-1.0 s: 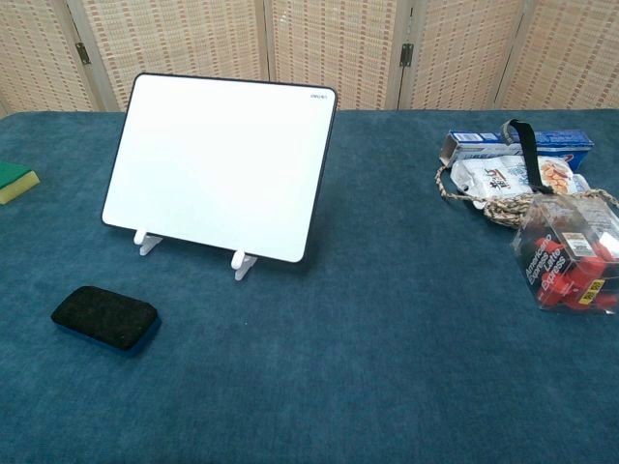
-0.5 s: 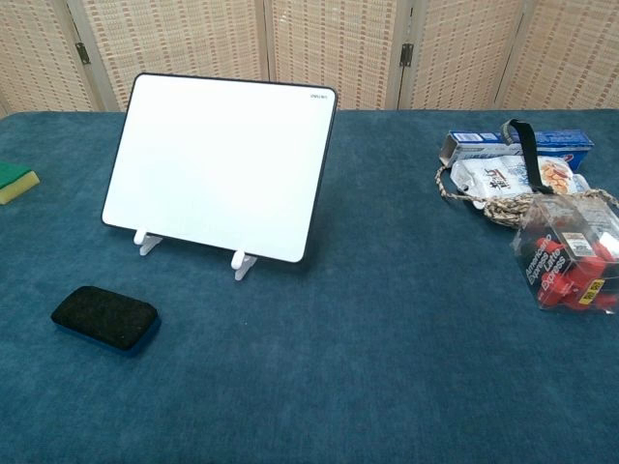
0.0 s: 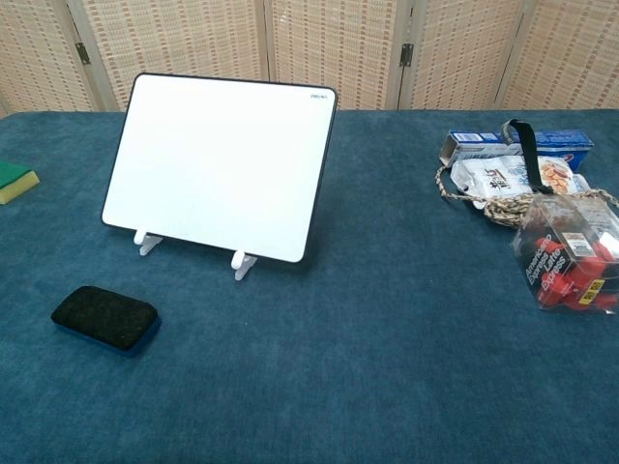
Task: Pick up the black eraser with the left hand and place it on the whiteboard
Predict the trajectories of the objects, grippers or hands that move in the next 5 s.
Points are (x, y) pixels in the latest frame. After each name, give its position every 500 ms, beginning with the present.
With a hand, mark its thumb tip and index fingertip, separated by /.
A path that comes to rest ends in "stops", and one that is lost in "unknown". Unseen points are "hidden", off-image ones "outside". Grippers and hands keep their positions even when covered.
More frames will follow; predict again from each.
black eraser with blue base: (105, 320) (105, 320) (105, 320) (105, 321) (103, 313) (103, 256) (122, 120) (171, 113) (200, 129) (205, 129) (205, 129)
left robot hand: outside (15, 334)/(74, 261) (55, 350)/(114, 282) (82, 347)/(131, 289) (88, 332)/(120, 287) (94, 278)/(117, 231) (123, 146)/(126, 95) (172, 136)/(173, 90) (201, 150)/(205, 103) (202, 150)/(211, 88) (192, 157)/(203, 84)

